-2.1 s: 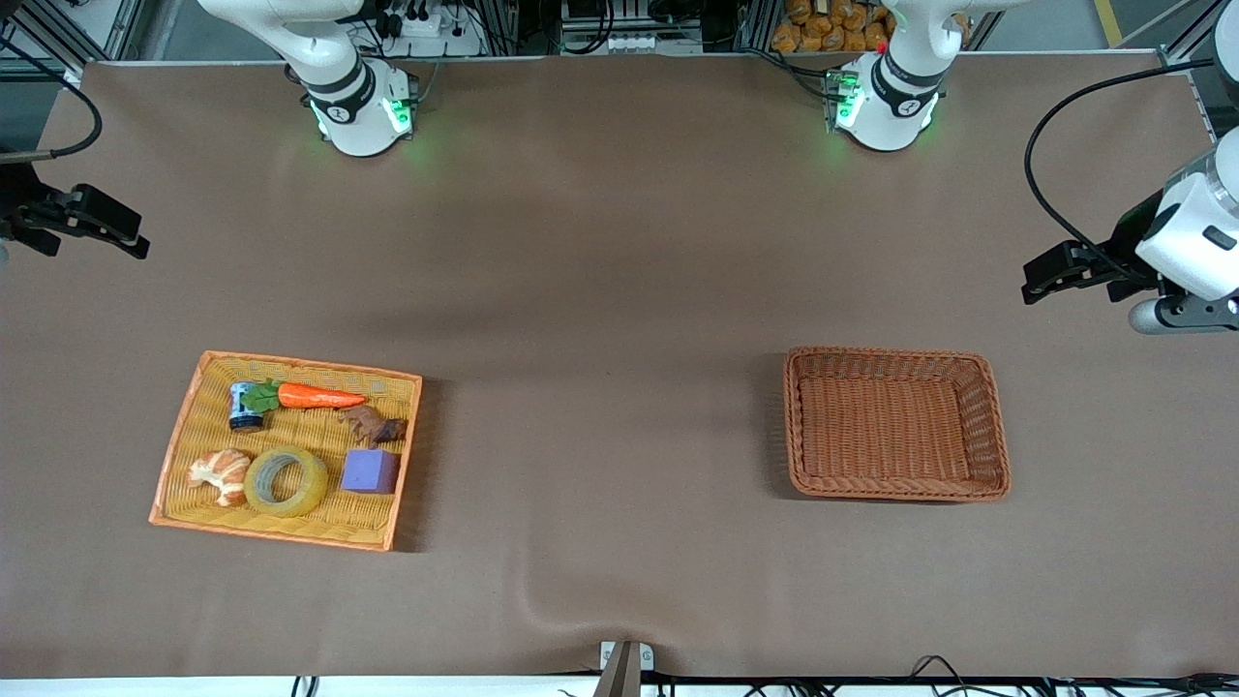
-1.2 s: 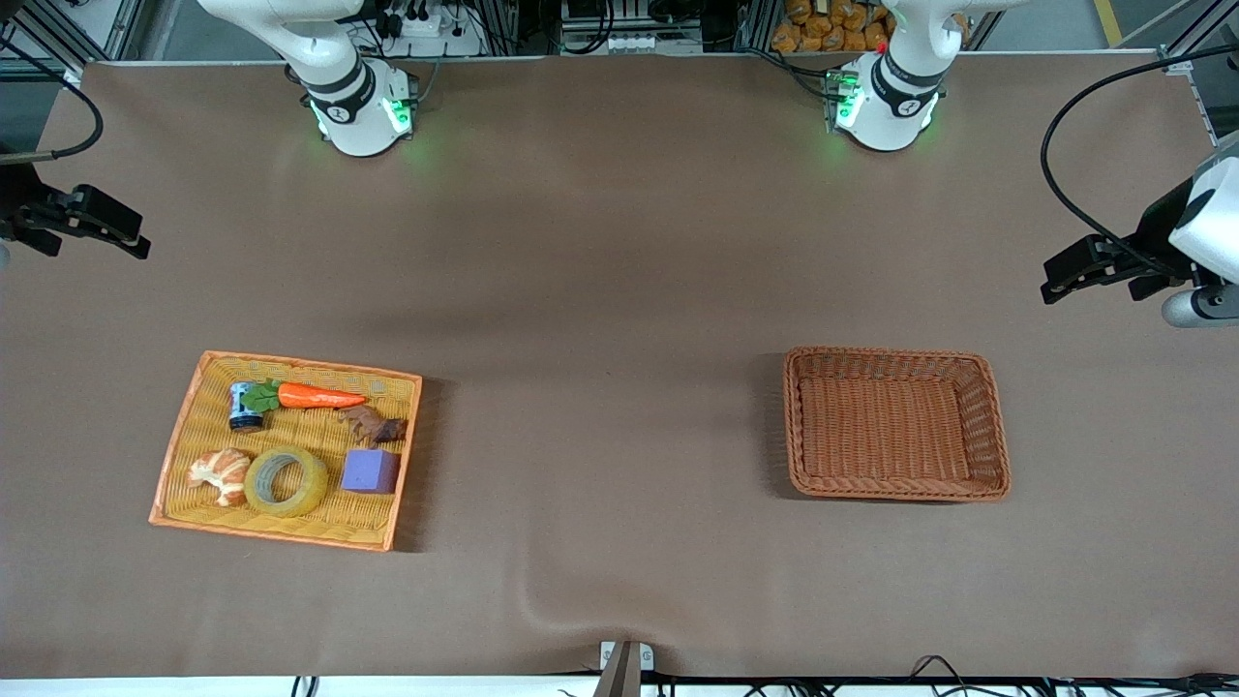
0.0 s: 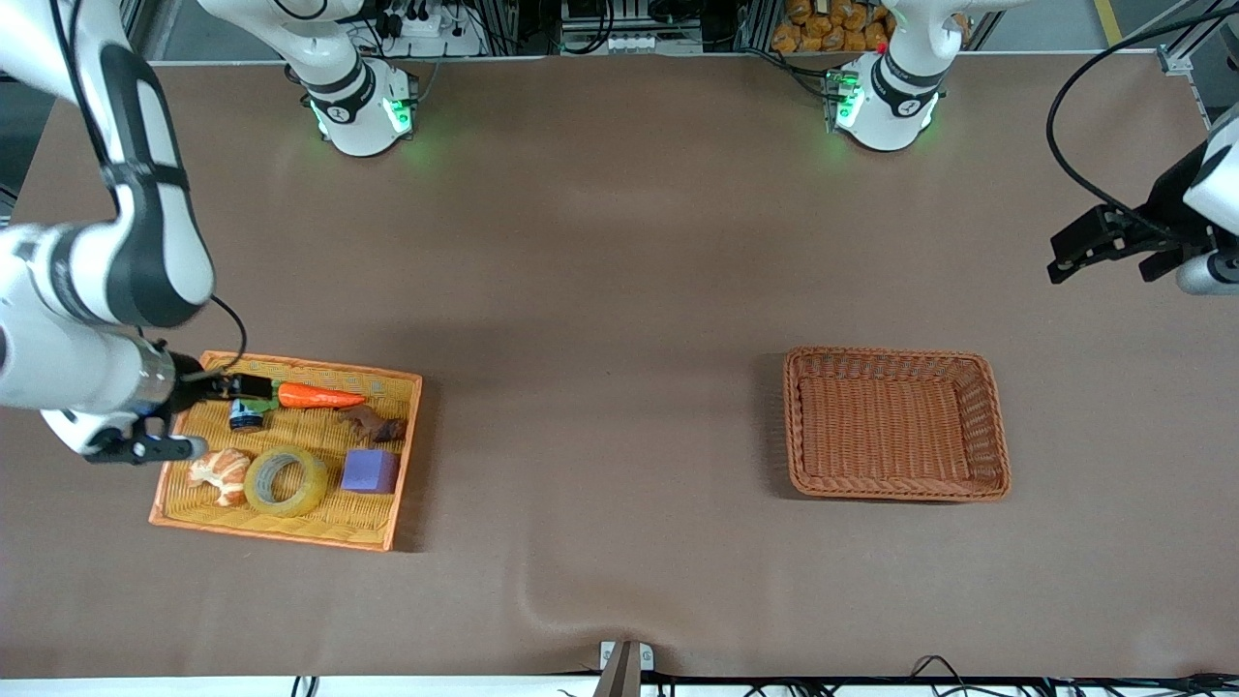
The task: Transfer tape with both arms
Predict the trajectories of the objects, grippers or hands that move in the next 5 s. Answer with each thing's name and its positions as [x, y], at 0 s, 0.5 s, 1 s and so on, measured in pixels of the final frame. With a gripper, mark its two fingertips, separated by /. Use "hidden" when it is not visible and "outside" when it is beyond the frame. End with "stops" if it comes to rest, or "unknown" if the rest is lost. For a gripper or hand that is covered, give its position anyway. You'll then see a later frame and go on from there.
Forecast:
yellow tape roll: [287, 482] [287, 482] [287, 482] [287, 482] [288, 481] [287, 476] [292, 462] [362, 420] [432, 378] [513, 354] [585, 373]
robot's left gripper: [1054, 278]/[1139, 275] [1038, 263]/[1125, 267] [1016, 257]/[1102, 266] [1012, 285]/[1095, 293] [1059, 293]/[1141, 295] [1081, 284]/[1162, 282] [1022, 316]/[1100, 320] [932, 372]/[1006, 384] [827, 395]/[893, 414] [740, 399]/[802, 415] [724, 432]/[782, 446]
robot's right gripper: [206, 395]/[266, 392] [221, 472]/[275, 444] [204, 523]/[253, 480] [212, 508]/[262, 473] [234, 489]/[286, 468] [251, 482]/[270, 475] [226, 483]/[238, 476] [208, 443]/[221, 434] [326, 378]/[341, 373] [476, 353]/[491, 351] [560, 370]/[573, 369]

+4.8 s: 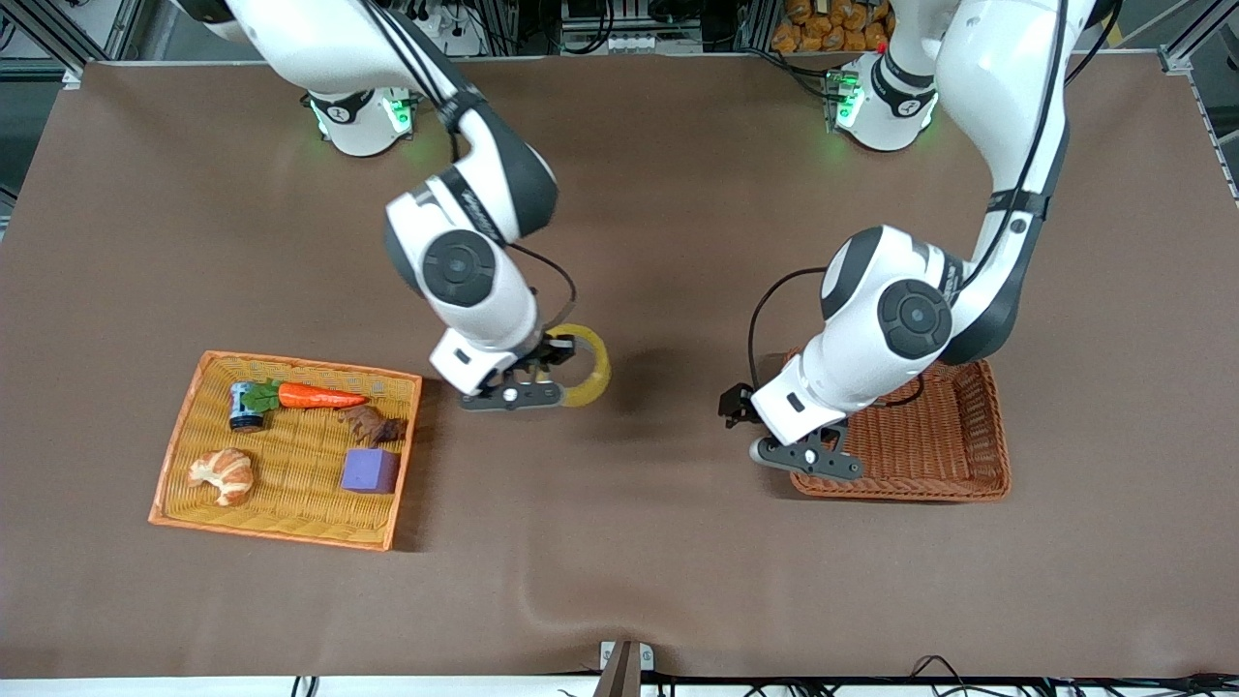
yellow tape roll: [567, 366] [612, 386] [613, 390] [613, 394] [614, 397] [614, 397] [614, 397] [614, 397] [614, 397] [605, 402] [638, 417]
robot's left gripper: [729, 424]/[788, 438] [722, 434]/[780, 448] [719, 438]/[776, 452] [679, 425]/[735, 441] [591, 404]/[643, 420] [584, 408]/[634, 423] [597, 415]/[637, 429] [606, 417]/[641, 430] [606, 411]/[637, 424] [616, 413]/[627, 418] [641, 423]/[653, 427]
robot's right gripper: [531, 366]/[545, 364] [577, 386]/[589, 384] [568, 399]/[605, 394] [453, 401]/[516, 395] [291, 411]/[359, 397] [196, 384]/[269, 368] [95, 322]/[176, 312] [26, 245]/[109, 247] [34, 257]/[114, 261] [47, 266]/[128, 263] [58, 264]/[139, 259]

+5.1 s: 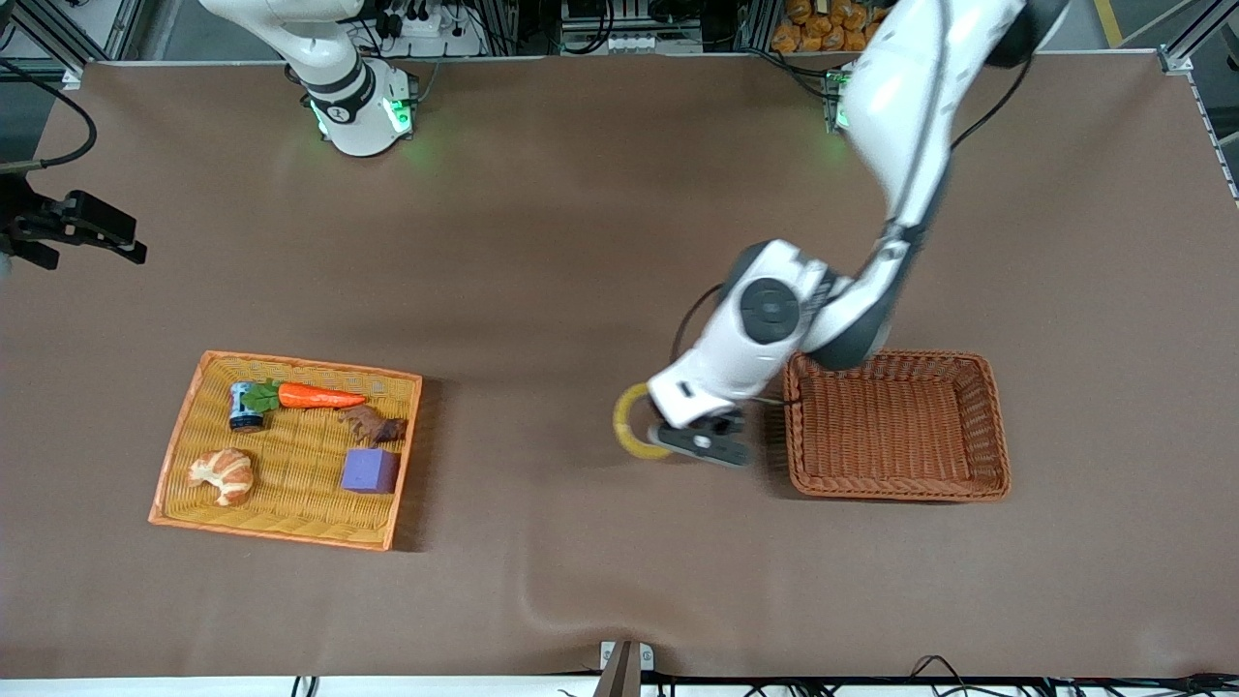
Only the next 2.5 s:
yellow tape roll: [652, 422] [743, 418] [834, 414] [925, 410] stops
robot's left gripper: [674, 429]/[687, 433] [859, 429]/[873, 431] [928, 401]/[941, 401] [959, 435]/[997, 435] [1020, 389]/[1100, 389] [1056, 284]/[1144, 283]

